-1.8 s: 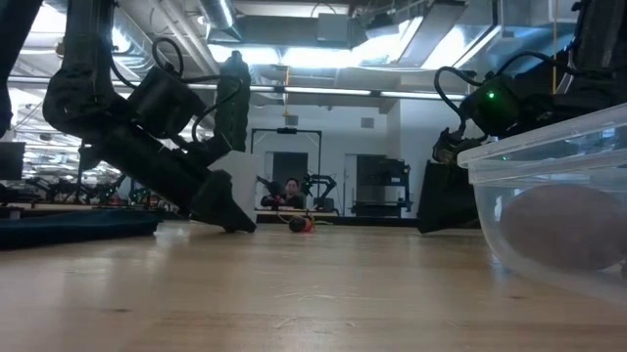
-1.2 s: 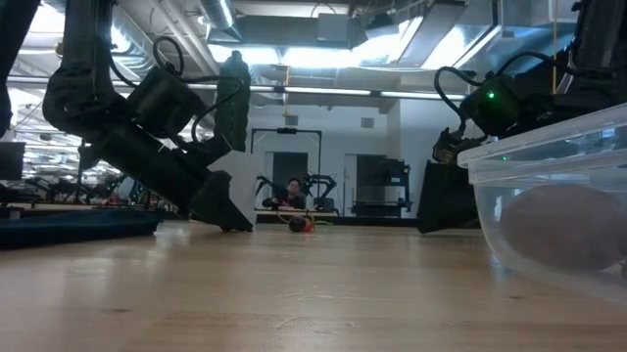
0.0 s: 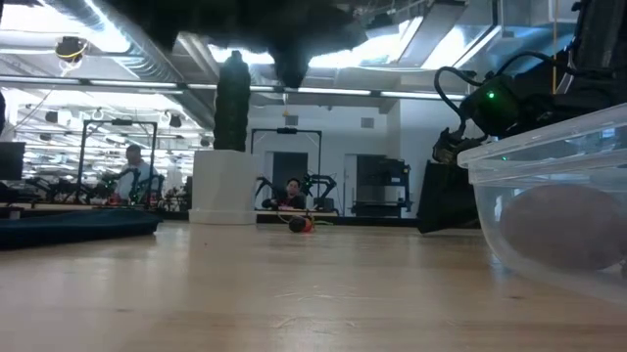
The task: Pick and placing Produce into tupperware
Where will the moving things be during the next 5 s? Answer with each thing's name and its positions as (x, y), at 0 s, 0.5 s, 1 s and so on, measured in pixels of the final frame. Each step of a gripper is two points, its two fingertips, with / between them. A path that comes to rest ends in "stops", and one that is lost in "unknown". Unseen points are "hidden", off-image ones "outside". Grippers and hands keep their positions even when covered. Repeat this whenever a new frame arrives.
clear plastic container: (563, 200) (563, 200) (563, 200) (555, 200) stops
brown potato: (565, 227) (565, 227) (564, 227) (548, 227) (539, 227) stops
robot's left gripper: (357, 38)/(354, 23) outside outside outside (603, 33)/outside (412, 27)/(414, 17) (323, 123)/(327, 120) (301, 151)/(309, 146) (293, 156)/(308, 148) (291, 188)/(306, 185) (297, 212)/(309, 212)

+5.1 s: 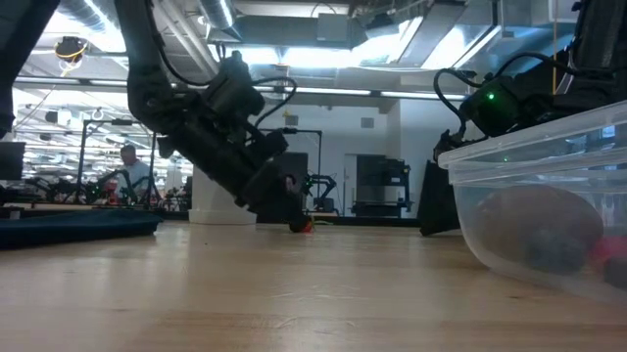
red strawberry: (306, 225) hidden hidden hidden hidden hidden (308, 224) (307, 224) (286, 160) (294, 158) (297, 173)
robot's left gripper: (296, 215)/(308, 216) (306, 223)/(319, 225) (300, 233)/(311, 236) (299, 236)/(309, 239) (294, 237)/(305, 240) (294, 238)/(303, 240) (294, 239)/(300, 240) (294, 236)/(298, 236) (281, 164)/(283, 159) (285, 156)/(286, 152) (291, 189)/(292, 186)

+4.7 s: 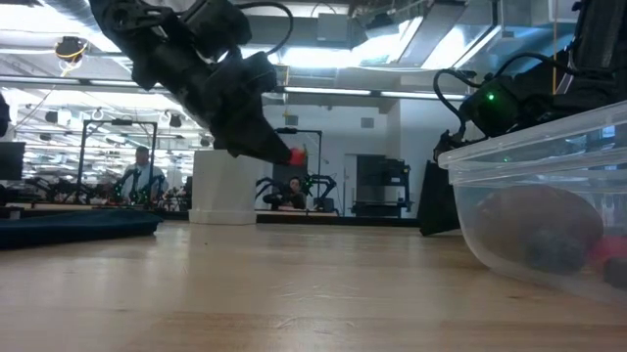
red strawberry: (297, 156) (298, 185) (299, 213) (300, 230) stops
robot's left gripper: (290, 159)/(291, 154) (297, 210)/(298, 208) (295, 217)/(296, 215) (366, 87)/(363, 75) outside outside (610, 68)/(624, 52) (374, 54)/(375, 51) (290, 140)/(290, 136) (273, 184)/(271, 181) (308, 179)/(307, 176)

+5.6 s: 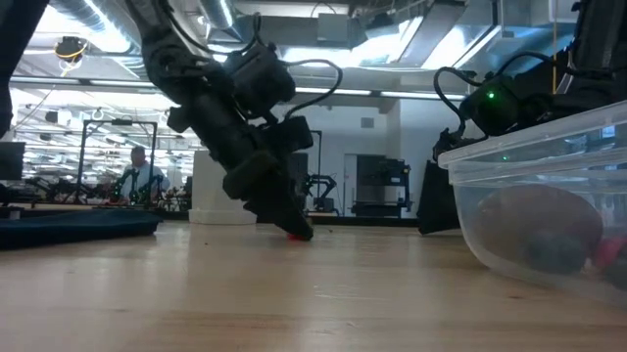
red strawberry: (300, 230) (300, 230) (301, 228) (301, 225) (389, 163) (499, 86) (609, 10) (617, 159) (618, 230) (619, 237) (619, 237)
robot's left gripper: (311, 227)/(312, 231) (298, 237)/(297, 241) (296, 239)/(295, 242) (297, 239)/(297, 241) (346, 116)/(344, 108) outside (609, 36)/(625, 23) (603, 145)/(625, 135) (521, 59)/(533, 32) outside (231, 16)/(231, 7)
robot's right gripper: (412, 210)/(413, 223) (412, 209)/(412, 222) (412, 209)/(412, 222) (412, 209)/(412, 222) (412, 209)/(412, 222) (412, 209)/(412, 222) (412, 210)/(413, 224) (415, 213)/(416, 227) (415, 213)/(416, 226) (398, 162)/(392, 183) (436, 113)/(424, 137)

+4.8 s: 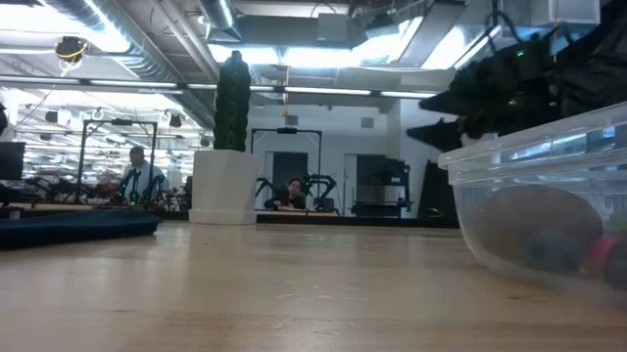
robot's left gripper: outside (200, 53)/(200, 46) (183, 92)/(183, 87) (175, 100)/(176, 96) stops
robot's right gripper: (414, 101)/(400, 127) (445, 110)/(436, 132) (456, 95)/(445, 116) (467, 95)/(462, 114) (472, 97)/(469, 114) (469, 106)/(471, 117) stops

